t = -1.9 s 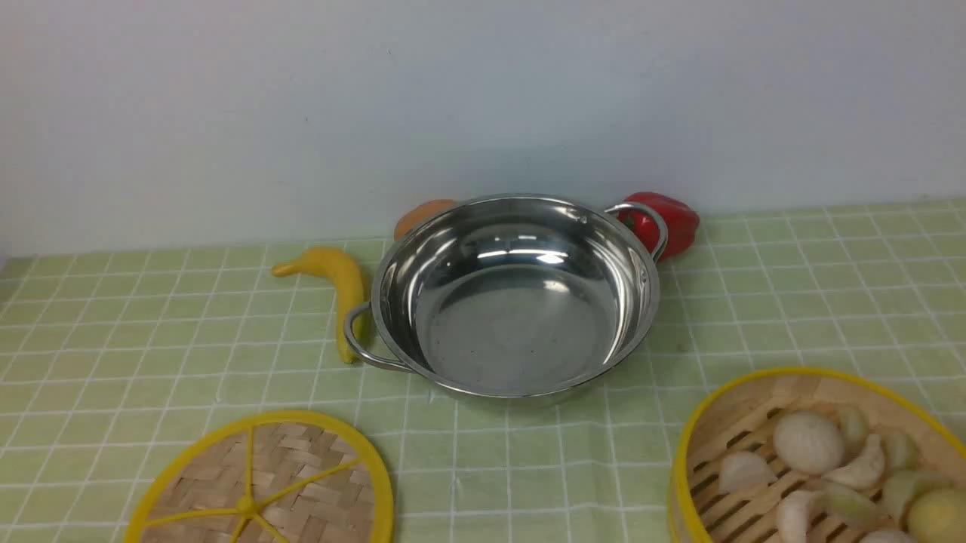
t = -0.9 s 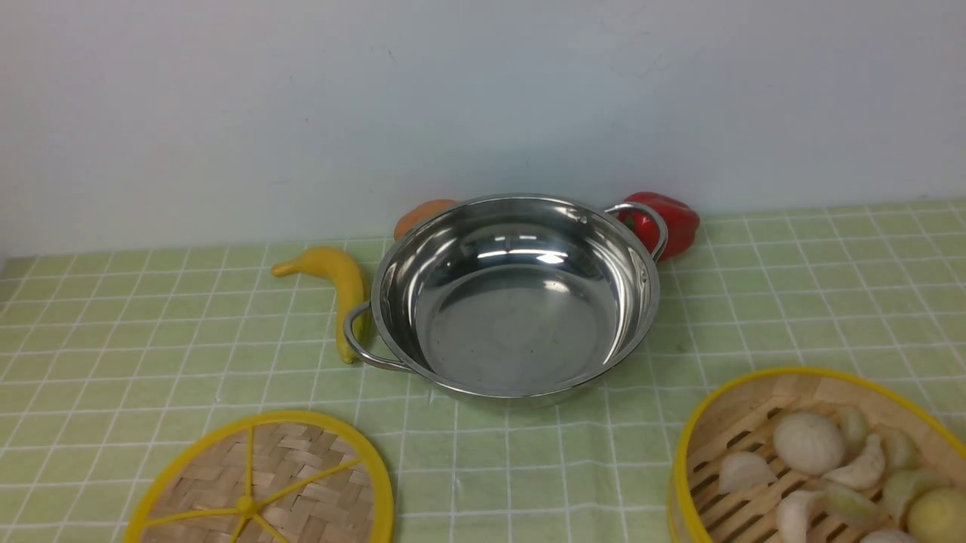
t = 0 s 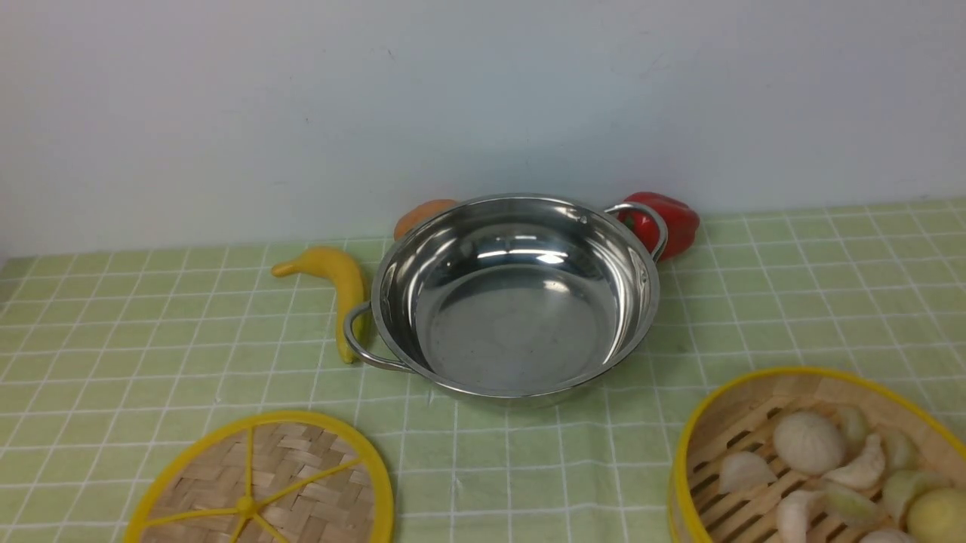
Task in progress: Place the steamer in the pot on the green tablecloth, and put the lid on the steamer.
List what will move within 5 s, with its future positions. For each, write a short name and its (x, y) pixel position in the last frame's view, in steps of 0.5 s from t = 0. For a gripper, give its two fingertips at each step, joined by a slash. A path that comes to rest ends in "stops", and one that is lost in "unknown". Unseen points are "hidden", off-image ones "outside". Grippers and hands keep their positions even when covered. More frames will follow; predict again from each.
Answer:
bamboo steamer with dumplings: (835, 495) (835, 495) (835, 495) (835, 495) (835, 495) (835, 495) (835, 495) (835, 495) (827, 484) (845, 449) (767, 277)
robot's right gripper: outside outside (954, 464)/outside (833, 487)/(853, 463) (731, 525)/(755, 502) outside/(725, 539) outside/(734, 518) outside/(716, 532) outside (768, 529)/(777, 519) (729, 338)/(738, 326)

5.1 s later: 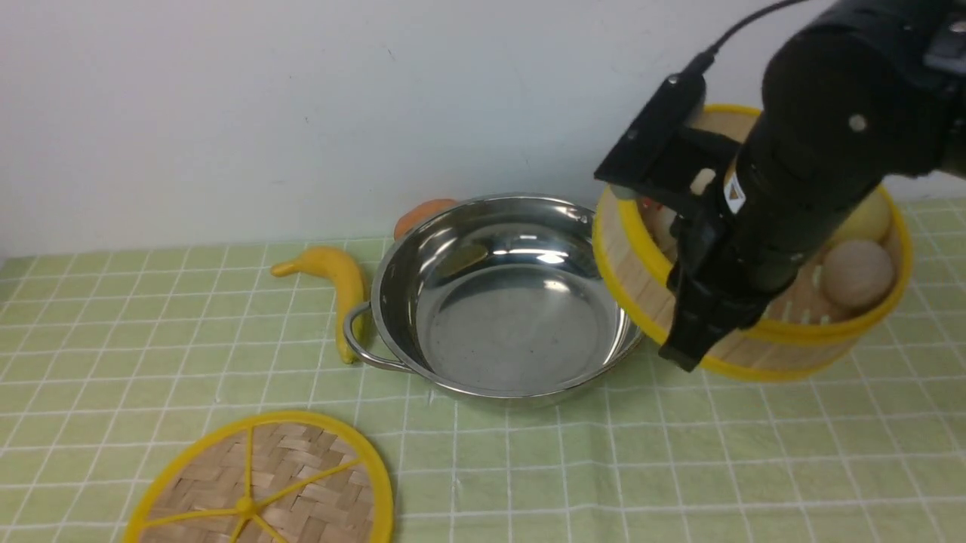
bamboo steamer with dumplings: (752, 243) (540, 225) (524, 290) (518, 297) stops
robot's right gripper: (701, 315)/(709, 302) (530, 304)/(533, 290) (518, 364)/(519, 352) (518, 372)/(519, 352) (483, 331)/(495, 265) (452, 156)/(464, 145) (443, 106)/(444, 105) (536, 129)/(538, 127) (925, 298)/(932, 296) outside outside

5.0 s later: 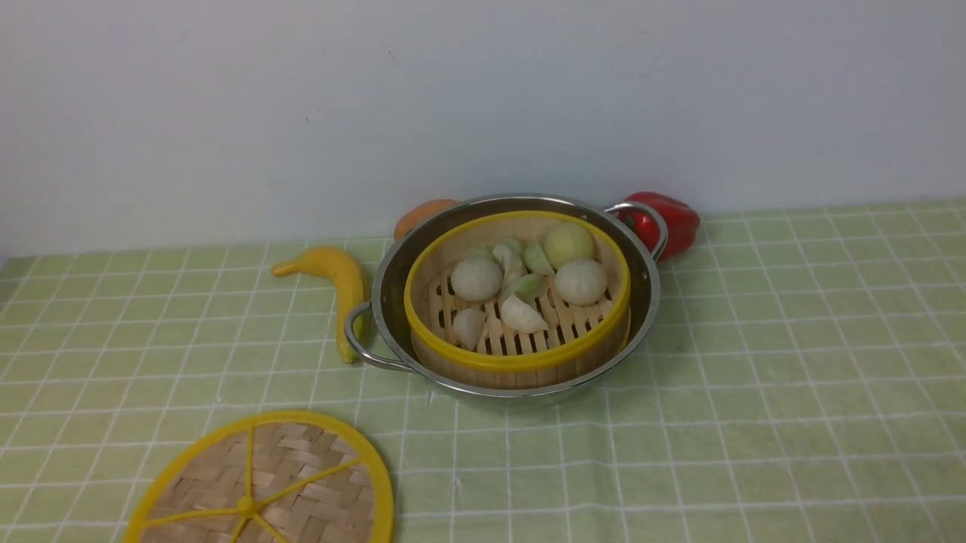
robot's left gripper: outside outside outside outside outside outside outside (25, 508)/(69, 510) outside (119, 469)/(155, 475) (201, 476)/(229, 479)

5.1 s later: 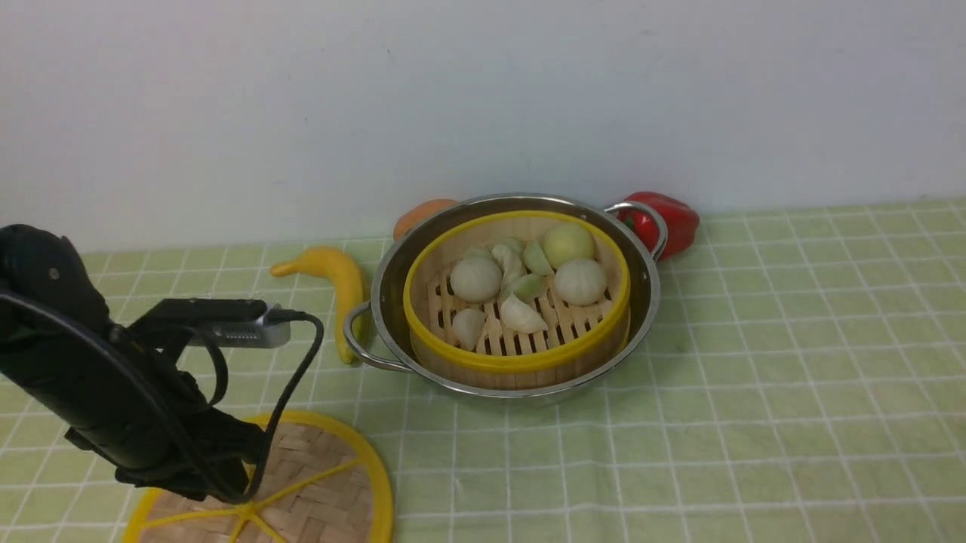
yellow-rimmed woven lid: (257, 511) (257, 511) (257, 511) (256, 484) (277, 356) (360, 227) (486, 232) (492, 255) (503, 260) (510, 268) (510, 258)
robot's left gripper: (208, 483)/(236, 486) (226, 497)/(253, 500) (230, 501)/(255, 505) (242, 507)/(254, 509) (212, 326)/(225, 329) (370, 184)/(378, 196) (475, 200)/(479, 212) (480, 225)/(484, 237) (496, 215)/(498, 228) (506, 230)/(508, 242) (499, 224)/(501, 237)

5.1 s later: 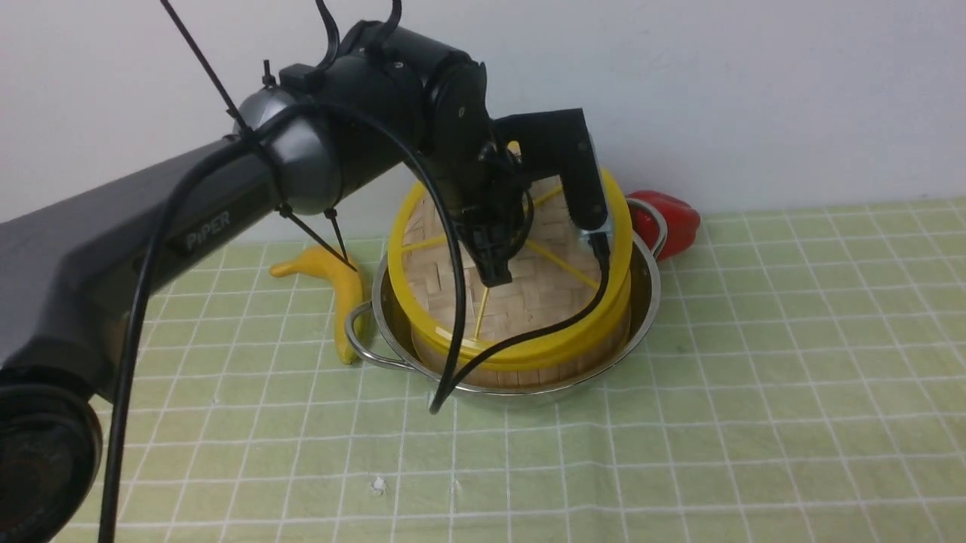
yellow-rimmed woven lid: (510, 255) (509, 267) (506, 270) (510, 260) (513, 256) (519, 266) (523, 277) stops
robot's left gripper: (502, 219)/(504, 232) (506, 228)/(508, 240) (499, 231)/(501, 244) (502, 224)/(504, 237) (506, 217)/(508, 229) (517, 226)/(519, 238) (528, 239)/(530, 251) (502, 170)/(517, 216) outside outside (126, 251)/(161, 262)

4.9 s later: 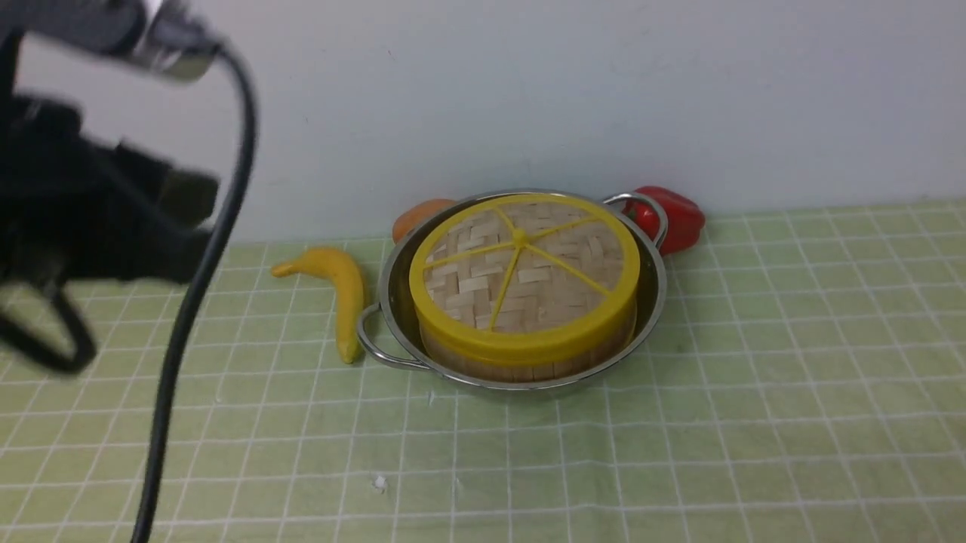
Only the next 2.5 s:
robot's left gripper: (179, 161)/(213, 174) (70, 510)/(107, 518) outside stops

